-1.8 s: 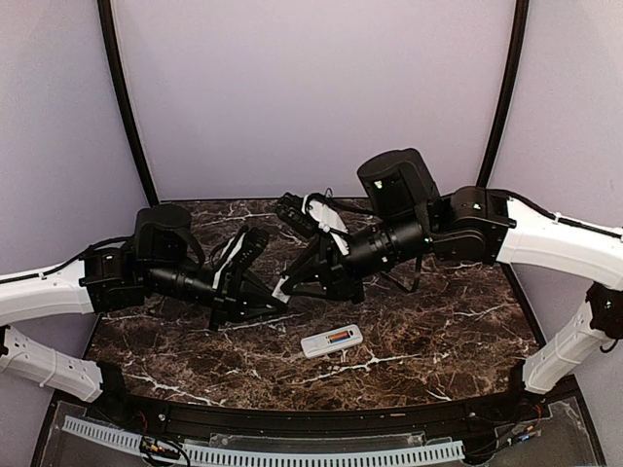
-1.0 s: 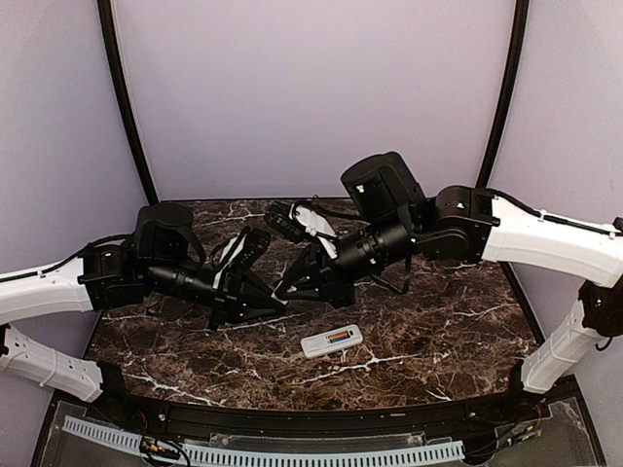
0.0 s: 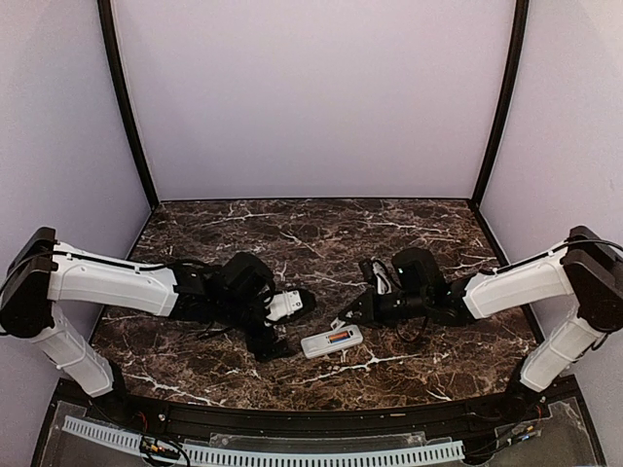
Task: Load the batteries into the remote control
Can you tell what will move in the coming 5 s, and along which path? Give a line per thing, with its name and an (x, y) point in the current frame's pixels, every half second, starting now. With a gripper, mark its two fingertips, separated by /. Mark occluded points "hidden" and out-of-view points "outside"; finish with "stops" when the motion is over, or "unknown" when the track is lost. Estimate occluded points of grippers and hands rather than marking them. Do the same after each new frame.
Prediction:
white battery cover: (339, 322) (336, 332) stops
robot's left gripper: (285, 320)/(295, 354) (298, 331)/(304, 364) (298, 336)/(305, 367) (303, 335)/(309, 362) (305, 338)/(310, 360) (306, 339)/(311, 359) (307, 338)/(313, 359) (328, 321)/(334, 340) (334, 324)/(339, 339) (331, 330)/(336, 343) (334, 332)/(337, 341)
robot's right gripper: (340, 316)/(341, 317) (336, 327)/(337, 327) stops

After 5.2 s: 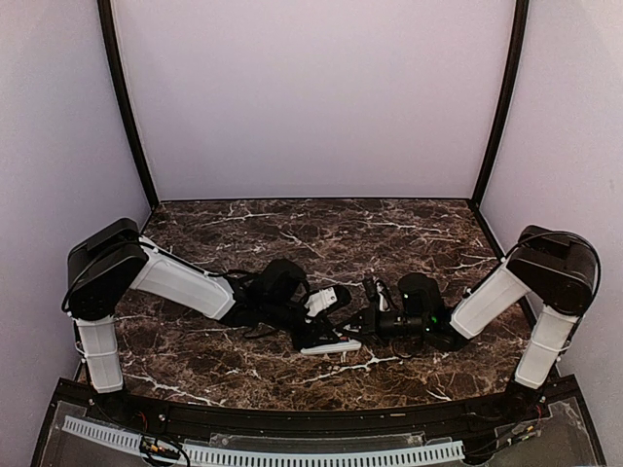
robot's left gripper: (335, 333)/(337, 341) (334, 334)/(336, 342) (333, 336)/(335, 343) (333, 336)/(334, 344) (333, 336)/(334, 344) (332, 336)/(334, 344) (332, 337)/(333, 345) (331, 337)/(333, 345) (331, 337)/(333, 345) (328, 339)/(330, 347) (326, 339)/(327, 347)
robot's right gripper: (337, 329)/(338, 330) (339, 327)/(343, 331) (347, 322)/(353, 324) (345, 323)/(349, 324) (346, 328)/(348, 329) (346, 328)/(347, 329) (346, 327)/(346, 327) (345, 327)/(346, 328) (344, 326)/(344, 326) (343, 334)/(346, 335) (344, 342)/(350, 344)

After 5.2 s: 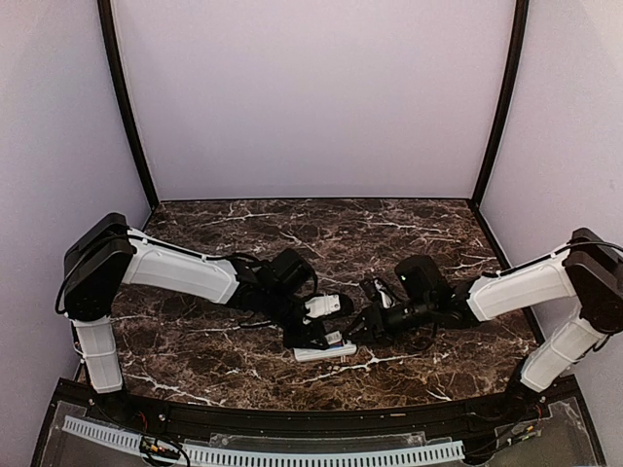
robot's left gripper: (326, 340)/(326, 348) (332, 342)/(332, 351) (333, 340)/(333, 349) (319, 328)/(320, 356) (297, 332)/(299, 357) (299, 343)/(303, 364) (301, 348)/(304, 366) (302, 349)/(307, 370) stops
robot's right gripper: (344, 336)/(352, 340) (342, 337)/(347, 340) (342, 340)/(344, 341) (341, 339)/(342, 339) (339, 338)/(340, 338) (339, 339)/(340, 340) (338, 340)/(339, 341) (338, 338)/(339, 338) (336, 336)/(338, 336) (338, 335)/(339, 336) (342, 333)/(343, 334)

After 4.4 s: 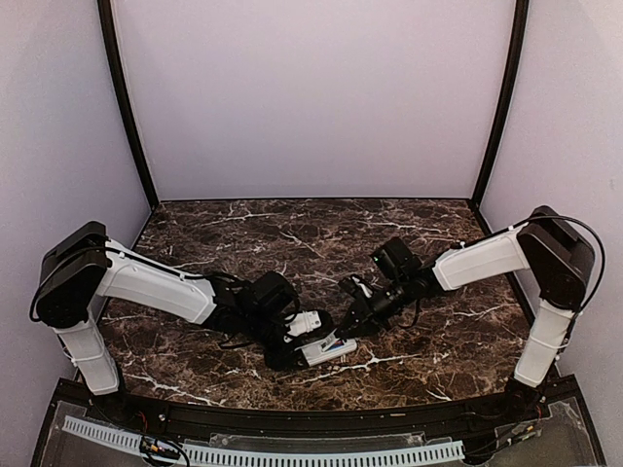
robot's right gripper: (337, 335)/(339, 336) (341, 334)/(343, 335) (339, 336)/(340, 337) (343, 336)/(344, 337) (345, 340)/(346, 341) (343, 340)/(344, 341) (345, 343)/(346, 344) (342, 342)/(343, 343) (343, 342)/(344, 343) (344, 344)/(345, 345) (343, 346)/(347, 348)

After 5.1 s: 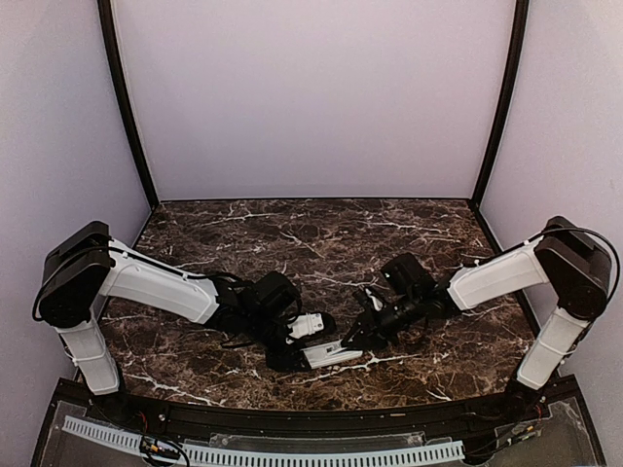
robot's right gripper: (343, 345)/(347, 347) (339, 339)/(349, 344) (339, 341)/(351, 345) (340, 343)/(354, 347) (341, 339)/(355, 342) (344, 339)/(356, 341) (342, 335)/(356, 336) (342, 337)/(354, 338) (344, 338)/(352, 339) stops

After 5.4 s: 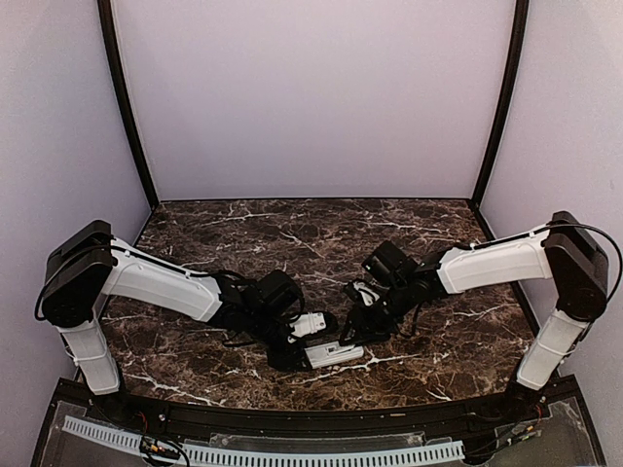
white remote control: (332, 352) (332, 352) (332, 352) (332, 352) (333, 352) (333, 353) (332, 353) (332, 353) (334, 360) (333, 363) (321, 318)
white battery cover: (341, 347) (342, 347) (342, 347) (342, 347) (342, 347) (342, 348) (342, 348) (342, 348) (344, 357) (344, 361) (330, 324)
robot's left gripper: (306, 352)/(309, 369) (305, 352)/(309, 369) (306, 352)/(309, 369) (306, 352)/(309, 369) (306, 352)/(310, 369) (297, 322)/(305, 355) (234, 253)/(264, 280) (223, 247)/(253, 273) (225, 254)/(255, 281) (228, 255)/(256, 282) (237, 254)/(256, 283)
robot's right gripper: (341, 343)/(353, 344) (340, 342)/(354, 343) (346, 333)/(354, 333) (343, 340)/(343, 340) (344, 337)/(344, 337) (332, 306)/(345, 294) (304, 375)/(302, 335) (312, 375)/(310, 342) (316, 374)/(315, 354) (314, 374)/(314, 356) (299, 317)/(305, 299)

